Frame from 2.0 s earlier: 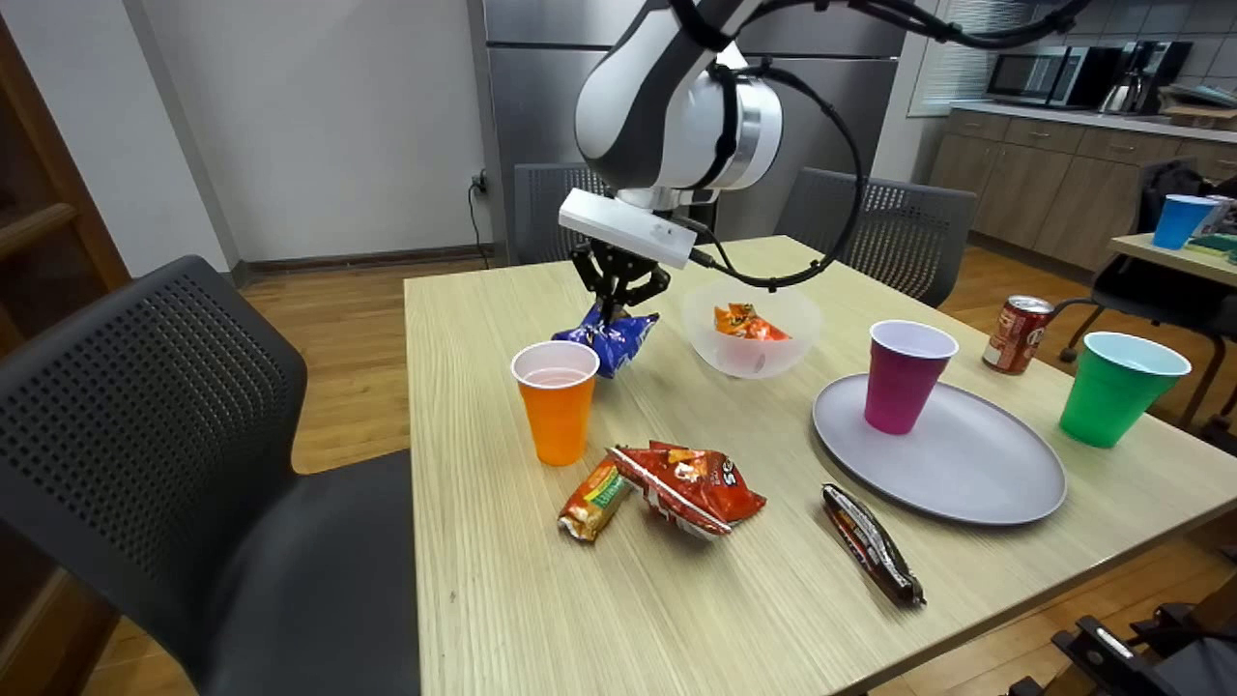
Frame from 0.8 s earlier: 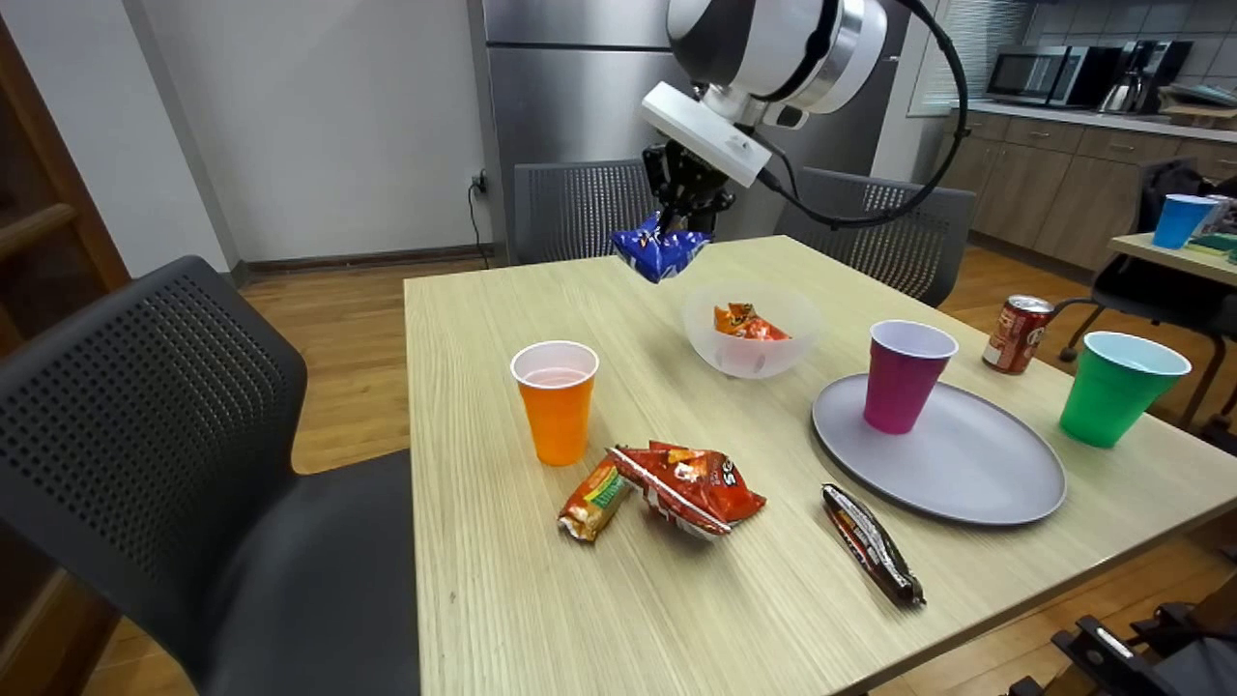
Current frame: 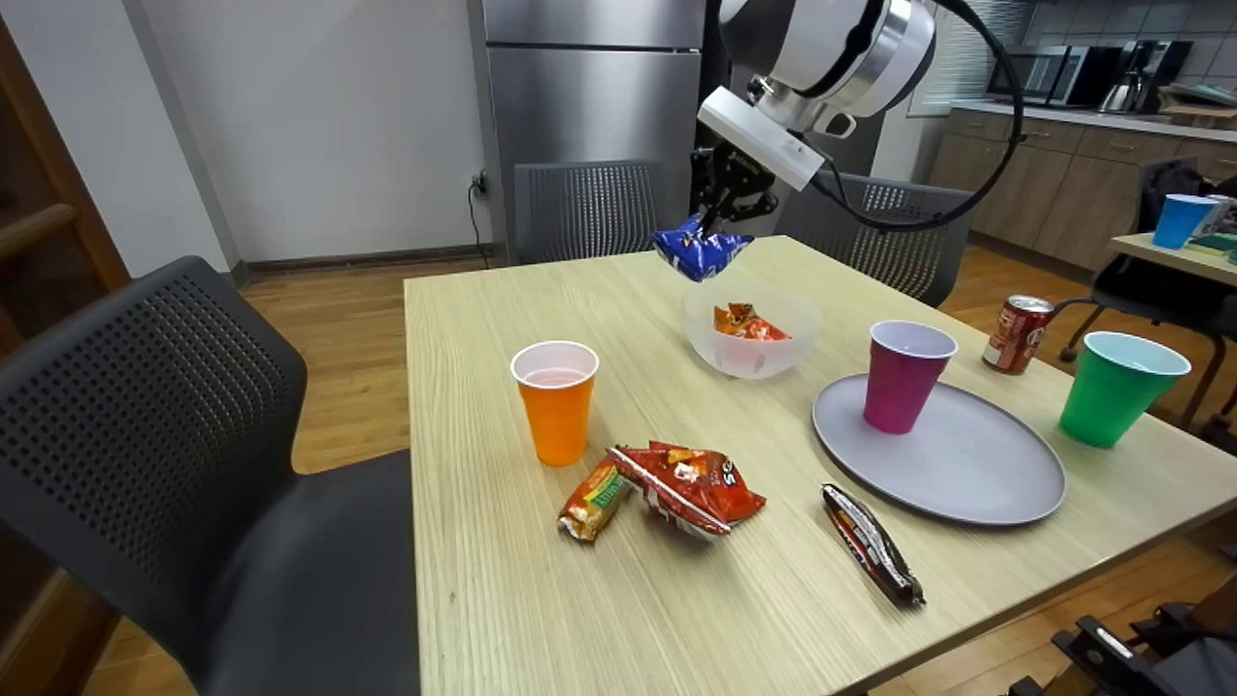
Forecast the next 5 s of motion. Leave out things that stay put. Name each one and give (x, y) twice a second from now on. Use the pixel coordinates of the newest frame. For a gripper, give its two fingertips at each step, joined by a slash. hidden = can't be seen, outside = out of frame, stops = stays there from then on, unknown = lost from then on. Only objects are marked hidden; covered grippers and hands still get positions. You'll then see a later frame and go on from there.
blue snack bag: (702, 247) (722, 266) (726, 293) (727, 304) stops
gripper: (701, 232)/(701, 232) (723, 249)/(722, 249) (728, 287)/(727, 286) (724, 289)/(721, 287) (736, 287)/(704, 269) (745, 264)/(694, 233) (749, 248)/(693, 216) (760, 256)/(696, 224) (753, 274)/(682, 243) (739, 301)/(664, 272) (731, 323)/(652, 299)

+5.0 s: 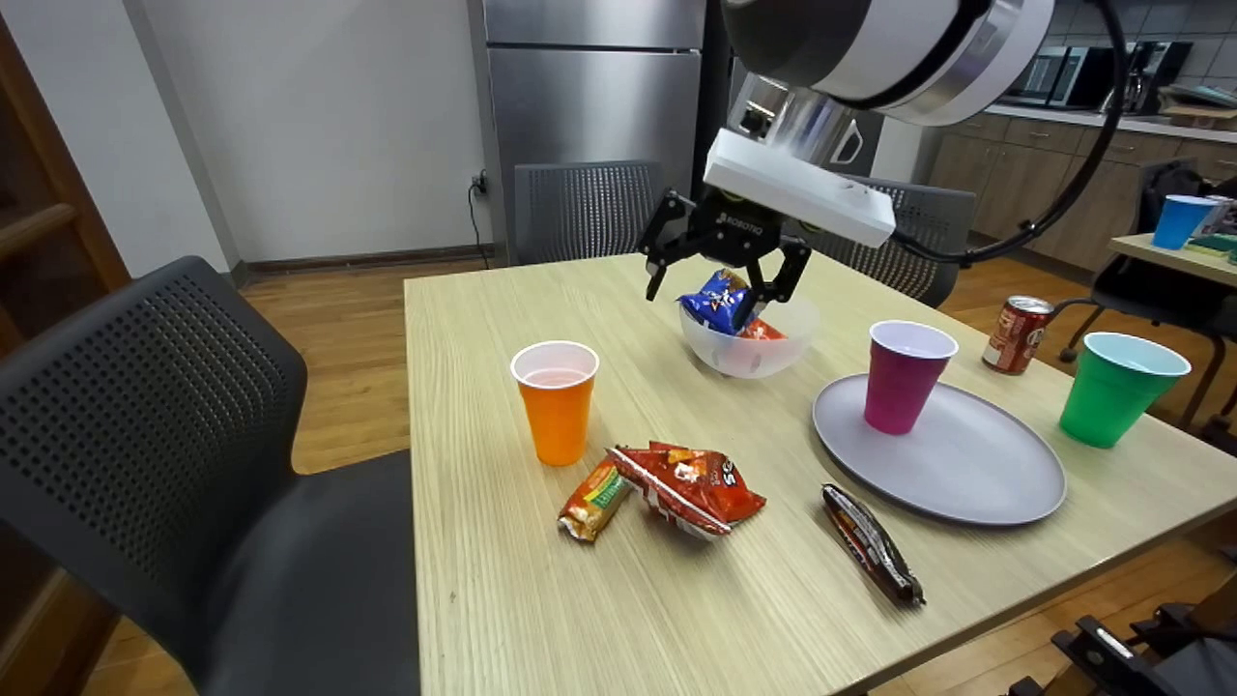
orange plastic cup: (557, 400) (557, 400) (557, 400) (557, 400) (557, 400) (557, 400) (557, 392) (550, 372) (562, 328) (607, 308) (659, 316)
gripper: (731, 323)/(652, 299) (711, 338)/(629, 323) (679, 348)/(600, 341) (647, 354)/(572, 350) (636, 370)/(562, 368) (615, 379)/(567, 378) (590, 378)/(586, 378) (583, 363)/(581, 363) (592, 317)/(590, 317) (637, 296)/(635, 295) (692, 305)/(690, 304)

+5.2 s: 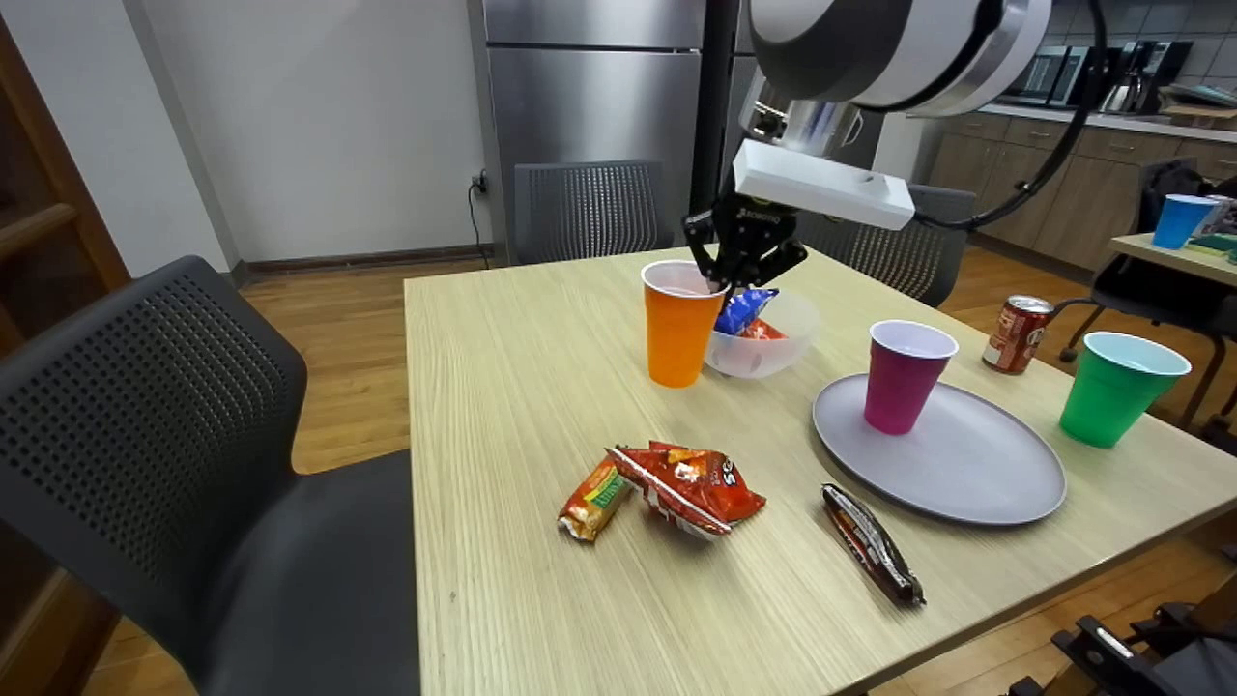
orange plastic cup: (680, 321) (738, 343) (783, 358) (822, 367) (867, 381) (915, 402) (946, 414) (960, 421) (969, 437) stops
gripper: (715, 311)/(713, 311) (772, 332)/(770, 332) (819, 348)/(817, 348) (858, 356)/(855, 355) (906, 372)/(904, 371) (959, 395)/(956, 394) (993, 405)/(990, 404) (1005, 413)/(1002, 412) (1011, 427)/(1008, 427) (1032, 431)/(989, 421) (1066, 425)/(968, 405)

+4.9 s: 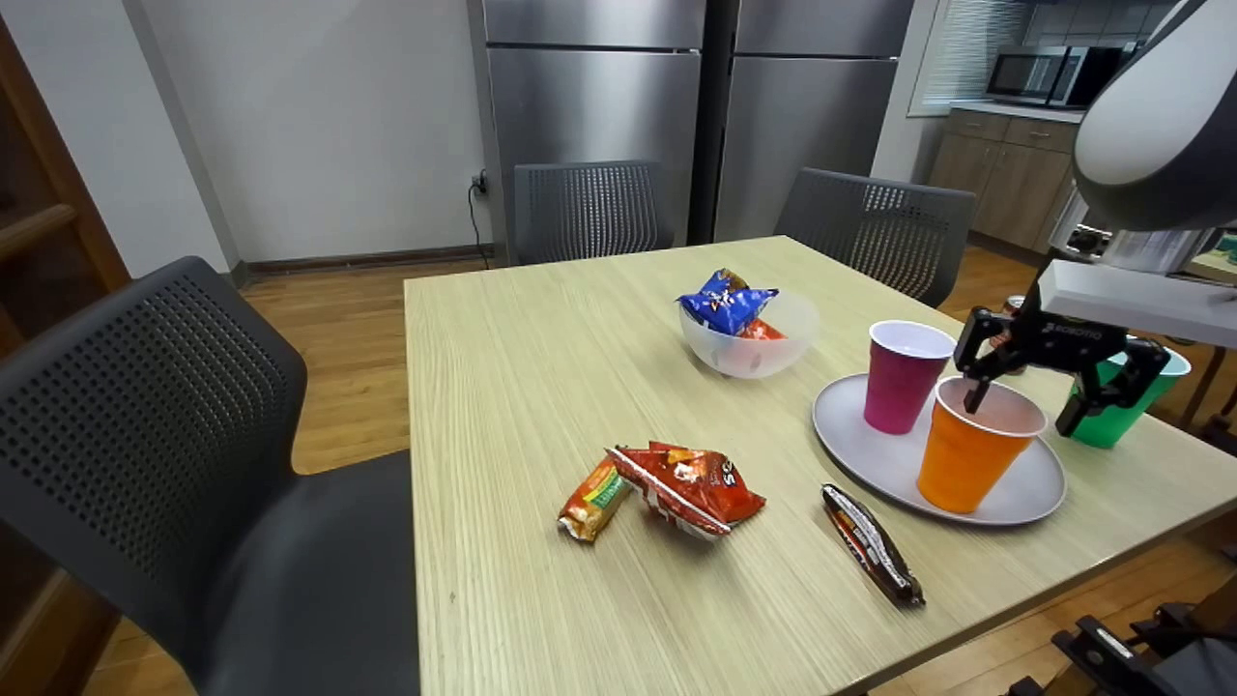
gripper: (1057, 428)/(973, 411) (1060, 408)/(963, 387) (1042, 374)/(948, 354) (990, 340)/(899, 322) (922, 326)/(833, 313) (854, 336)/(767, 326) (789, 386)/(703, 378) (757, 431)/(671, 416) (740, 459)/(653, 430) (749, 468)/(665, 432) (748, 477)/(663, 439)

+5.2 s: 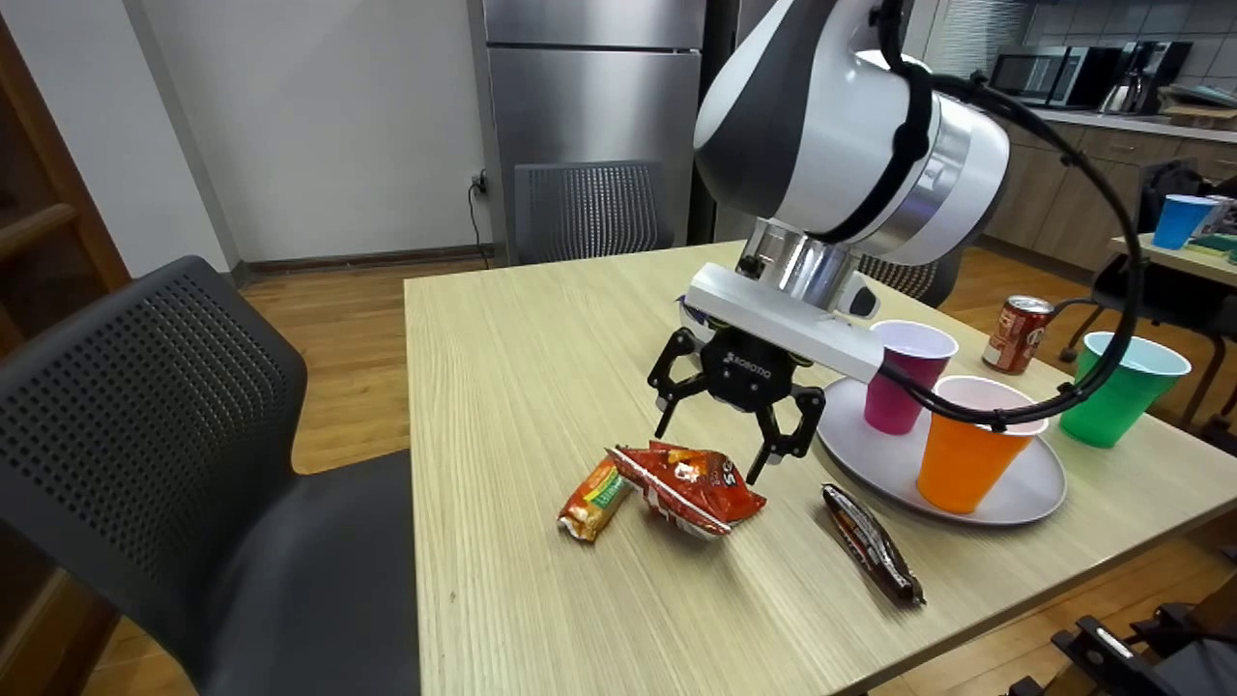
red chip bag: (688, 487) (688, 488) (680, 493) (672, 476) (664, 442) (668, 380) (697, 333) (731, 293) (748, 268) (747, 274) (753, 280)
gripper: (747, 478)/(663, 439) (730, 482)/(675, 455) (704, 475)/(699, 472) (697, 466)/(697, 466) (683, 425)/(683, 424) (688, 356)/(687, 355) (716, 311)/(716, 310) (747, 273)/(746, 272) (763, 245)/(763, 245) (760, 255)/(759, 255) (766, 262)/(765, 262)

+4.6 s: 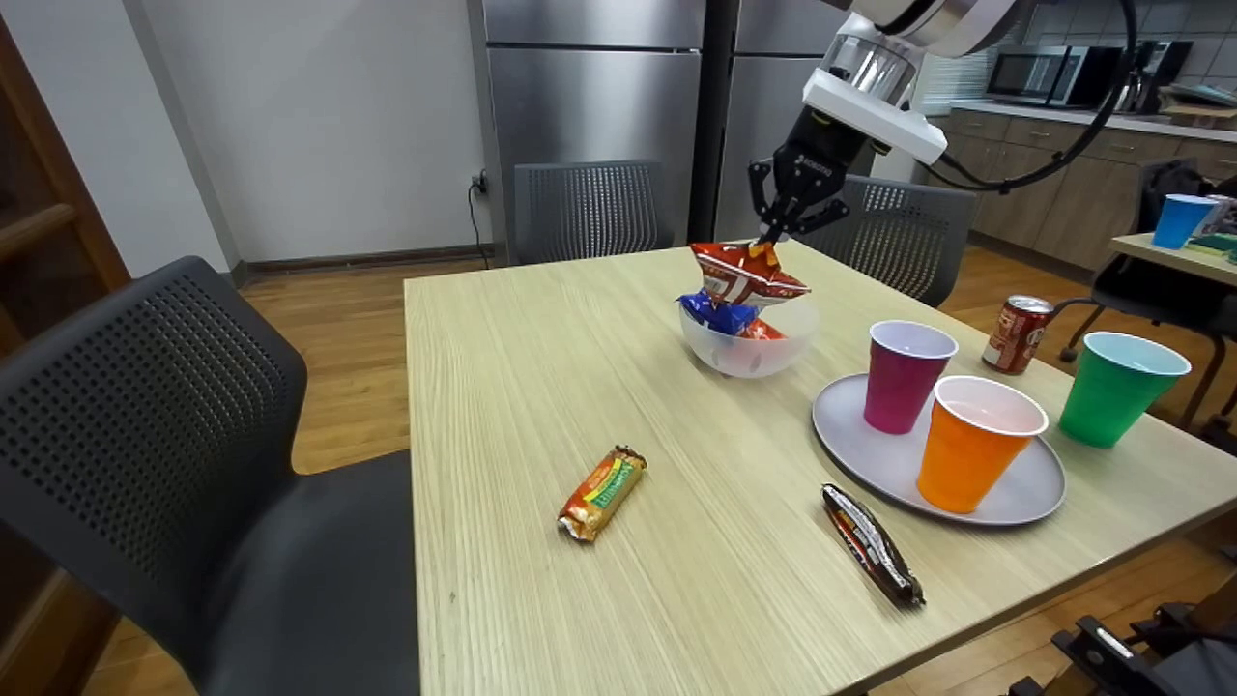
red chip bag: (746, 276) (754, 281) (754, 286) (760, 297) (764, 303) stops
gripper: (760, 257)/(759, 257) (766, 263)/(766, 263) (765, 273)/(765, 272) (771, 285)/(771, 285) (775, 290)/(774, 290) (789, 290)/(759, 279) (803, 277)/(745, 255) (819, 251)/(762, 226) (863, 240)/(805, 215) (925, 234)/(861, 212) (1000, 241)/(927, 225)

